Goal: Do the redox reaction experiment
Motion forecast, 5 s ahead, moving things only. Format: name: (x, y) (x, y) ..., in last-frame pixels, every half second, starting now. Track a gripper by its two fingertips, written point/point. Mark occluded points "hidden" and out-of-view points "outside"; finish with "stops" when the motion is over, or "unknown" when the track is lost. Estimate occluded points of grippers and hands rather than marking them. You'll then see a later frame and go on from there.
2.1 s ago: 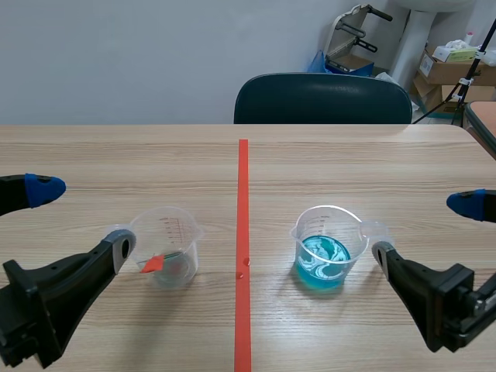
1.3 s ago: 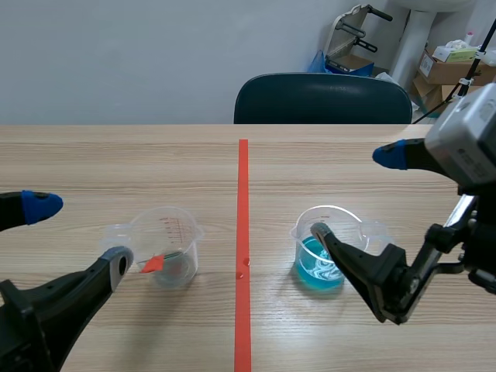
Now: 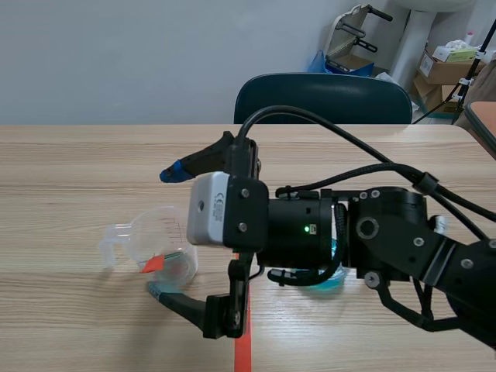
metal strip with red tape tab: (160, 260) (160, 251) (160, 243) (154, 222) (140, 194) (139, 145) (145, 142) stops
robot's left gripper: outside outside outside outside outside outside/(15, 357) outside/(15, 361) outside/(15, 370) stops
robot's right gripper: (152, 276)/(169, 178) (153, 247)/(161, 204) (157, 225)/(157, 224) (142, 172)/(143, 170) (120, 127)/(121, 125) (115, 52)/(116, 51) (122, 53)/(123, 51) stops

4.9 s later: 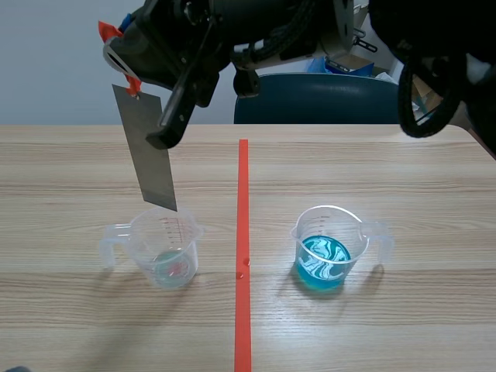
metal strip with red tape tab: (144, 139) (144, 139) (144, 139) (159, 140) (232, 142) (305, 144) (353, 154) (351, 159) stops
robot's right gripper: (121, 51)/(122, 50) (121, 51)/(122, 50) (121, 51)/(122, 50) (121, 51)/(122, 50) (150, 50)/(151, 48) (307, 55)/(308, 53) (367, 81)/(367, 80) stops

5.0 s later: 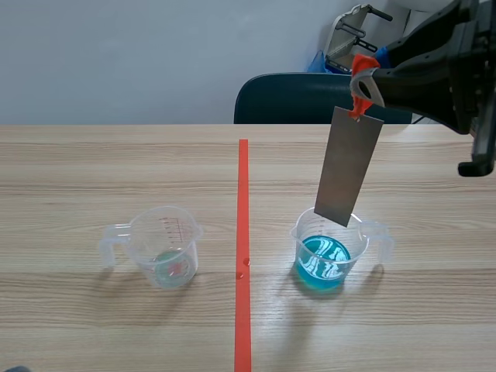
robot's left gripper: outside/(15, 370) outside/(15, 370) outside/(15, 370) outside/(15, 370) outside/(15, 370) outside/(21, 355) (66, 223)/(111, 248) (198, 231)/(198, 231) (264, 217)/(264, 217) (288, 220)/(288, 220) (287, 214)/(287, 214)

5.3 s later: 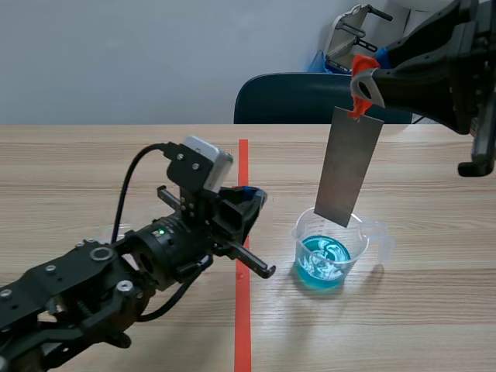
metal strip with red tape tab: (348, 158) (348, 158) (348, 158) (348, 158) (348, 158) (348, 158) (348, 158) (348, 158) (348, 158) (346, 166) (343, 186)
robot's left gripper: (256, 194)/(256, 194) (195, 227)/(195, 227) (168, 232)/(213, 262) (165, 229)/(220, 270) stops

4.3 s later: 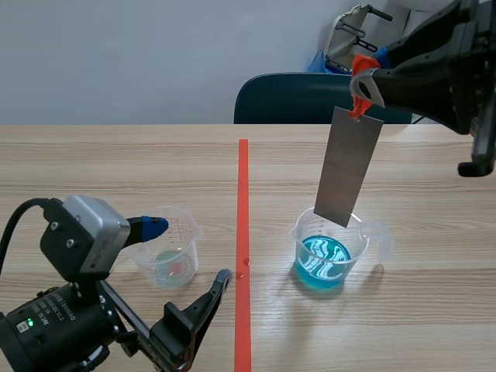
metal strip with red tape tab: (348, 158) (344, 178) (340, 198) (341, 219) stops
robot's right gripper: (364, 80)/(365, 79) (364, 80)/(365, 79) (353, 112)/(354, 111) (350, 175)/(351, 174) stops

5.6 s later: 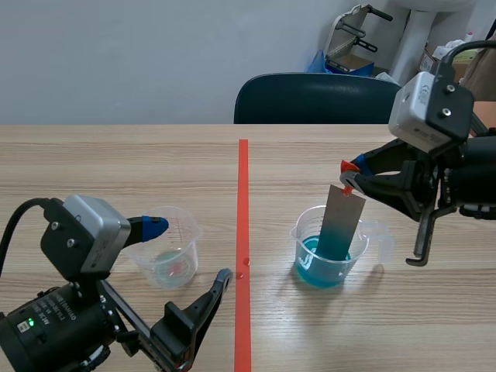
metal strip with red tape tab: (340, 219) (340, 219) (340, 219) (340, 219) (340, 219) (340, 219) (340, 219) (340, 219) (340, 219) (339, 209) (339, 200)

